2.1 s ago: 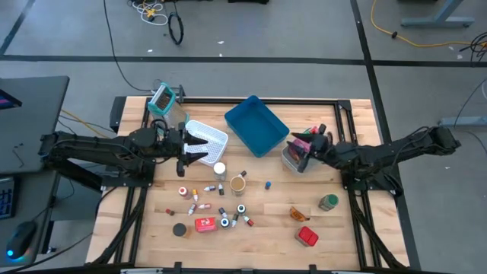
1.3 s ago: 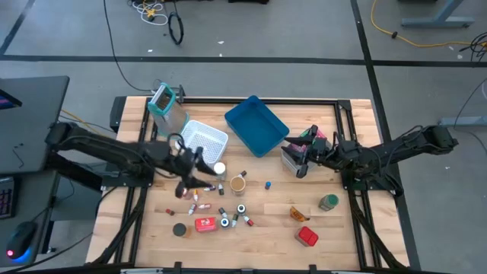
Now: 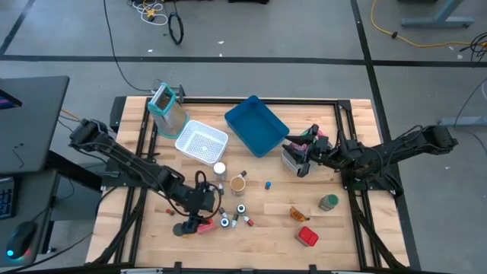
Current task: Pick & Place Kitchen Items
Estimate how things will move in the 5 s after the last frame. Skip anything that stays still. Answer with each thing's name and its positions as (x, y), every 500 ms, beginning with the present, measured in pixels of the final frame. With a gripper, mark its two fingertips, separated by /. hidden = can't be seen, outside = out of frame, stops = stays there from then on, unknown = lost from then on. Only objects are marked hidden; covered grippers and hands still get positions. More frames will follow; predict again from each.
red spice box: (205, 225) (204, 225) (204, 228) (208, 226) (208, 203) (228, 172) (235, 167) (239, 164) (237, 164) (238, 160) (246, 155)
robot's left gripper: (212, 211)/(210, 223) (205, 209)/(204, 219) (204, 216)/(204, 225) (208, 220)/(208, 220) (208, 197)/(208, 197) (229, 169)/(229, 169) (231, 166)/(231, 166) (235, 165)/(235, 166) (235, 163)/(235, 163) stops
robot's right gripper: (282, 145)/(285, 136) (283, 144)/(285, 136) (283, 144)/(285, 136) (283, 144)/(286, 135) (283, 144)/(286, 136) (268, 160)/(268, 150) (238, 169)/(238, 159) (237, 169)/(237, 155) (237, 160)/(238, 156) (237, 161)/(237, 160) (245, 153)/(245, 153)

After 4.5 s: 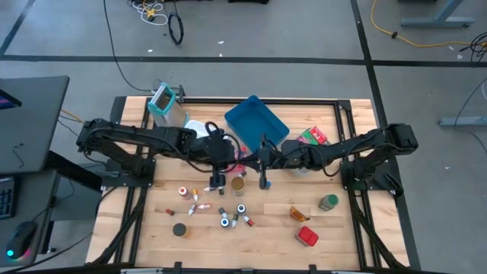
red spice box: (238, 160) (246, 155) (266, 158) (282, 155) (291, 151) (288, 149) stops
grey bin: (306, 151) (306, 151) (306, 151) (306, 151) (306, 151) (301, 153) (297, 156) stops
robot's left gripper: (235, 161)/(235, 163) (235, 160)/(235, 162) (216, 134)/(217, 136) (197, 125)/(197, 127) (197, 125)/(197, 127) (197, 125)/(197, 127) (197, 125)/(197, 127) (197, 125)/(197, 127) (197, 126)/(198, 128) (199, 133)/(200, 134) (197, 139)/(197, 141)
robot's right gripper: (237, 161)/(237, 160) (245, 153)/(245, 153) (271, 154)/(271, 154) (289, 151)/(290, 151) (298, 147)/(298, 147) (299, 146)/(301, 146) (296, 145)/(299, 144) (295, 141)/(295, 140) (287, 145)/(292, 142) (283, 146)/(289, 142) (285, 142)/(286, 142)

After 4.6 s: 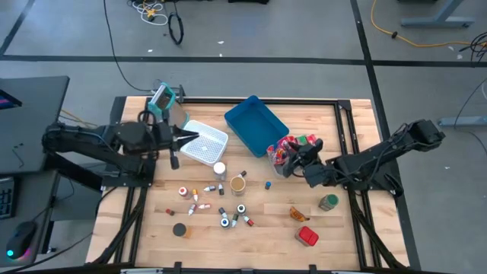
robot's left gripper: (198, 133)/(199, 135) (197, 139)/(197, 141) (197, 140)/(197, 142) (198, 141)/(198, 142) (198, 141)/(198, 142) (198, 140)/(198, 142) (198, 140)/(198, 142) (198, 140)/(198, 142) (198, 140)/(198, 142) (198, 141)/(198, 143) (200, 144)/(200, 146)
robot's right gripper: (284, 145)/(288, 142) (285, 140)/(285, 140) (284, 137)/(286, 135) (284, 142)/(292, 136) (287, 139)/(289, 138) (285, 134)/(285, 134) (281, 134)/(282, 134) (284, 137)/(284, 137) (277, 144)/(280, 140) (261, 147)/(268, 137) (239, 181)/(240, 167)

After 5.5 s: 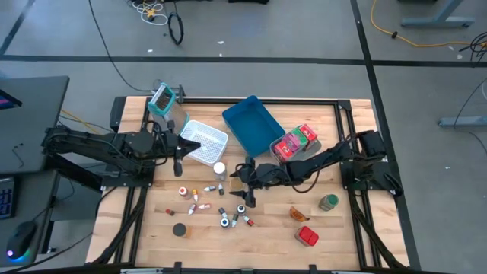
tan-lidded jar: (237, 186) (237, 186) (237, 183) (241, 167) (252, 121) (251, 108) stops
robot's right gripper: (230, 194)/(230, 177) (228, 192)/(229, 174) (233, 189)/(235, 173) (235, 171)/(239, 157) (244, 119)/(255, 109) (243, 106)/(254, 99) (246, 106)/(256, 98) (243, 101)/(255, 91) (226, 132)/(230, 116) (216, 172)/(218, 155) (216, 172)/(219, 156)

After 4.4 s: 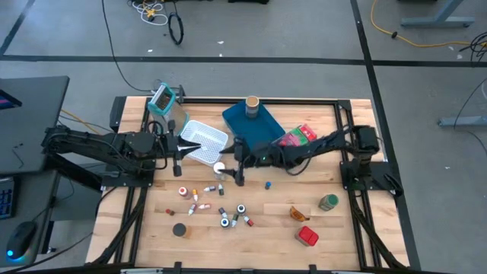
white-lidded jar: (220, 171) (220, 170) (221, 167) (228, 150) (249, 119) (258, 113) stops
robot's left gripper: (200, 145)/(201, 146) (200, 145)/(201, 146) (200, 145)/(201, 146) (200, 145)/(201, 147) (200, 145)/(201, 147) (200, 145)/(201, 147) (200, 145)/(201, 147) (200, 145)/(201, 147) (202, 160)/(202, 162) (212, 182)/(210, 189) (195, 213)/(187, 226)
robot's right gripper: (218, 171)/(219, 153) (215, 173)/(219, 157) (216, 172)/(218, 161) (225, 146)/(229, 136) (247, 113)/(255, 107) (253, 110)/(262, 105) (255, 109)/(265, 103) (247, 112)/(257, 104) (242, 149)/(245, 136) (247, 185)/(245, 169) (247, 187)/(244, 171)

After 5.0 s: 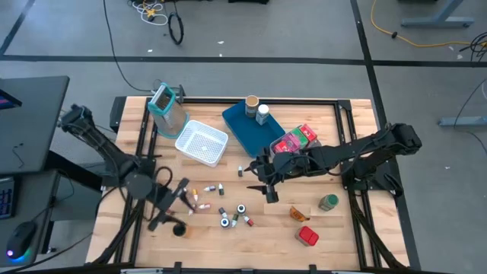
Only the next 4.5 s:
black-lidded orange spice jar: (181, 231) (181, 231) (181, 231) (181, 231) (184, 226) (194, 219) (210, 180) (226, 140) (236, 116) (237, 115)
robot's left gripper: (195, 213)/(187, 226) (184, 232)/(174, 244) (189, 232)/(181, 244) (188, 224)/(180, 239) (189, 220)/(181, 234) (199, 213)/(195, 224) (223, 167)/(224, 179) (225, 114)/(229, 123) (235, 105)/(240, 112) (237, 105)/(242, 113)
robot's right gripper: (247, 187)/(244, 171) (246, 187)/(244, 170) (246, 187)/(244, 171) (246, 187)/(244, 171) (246, 187)/(244, 171) (246, 187)/(244, 171) (246, 187)/(244, 171) (251, 170)/(253, 155) (250, 163)/(251, 148) (250, 160)/(251, 145)

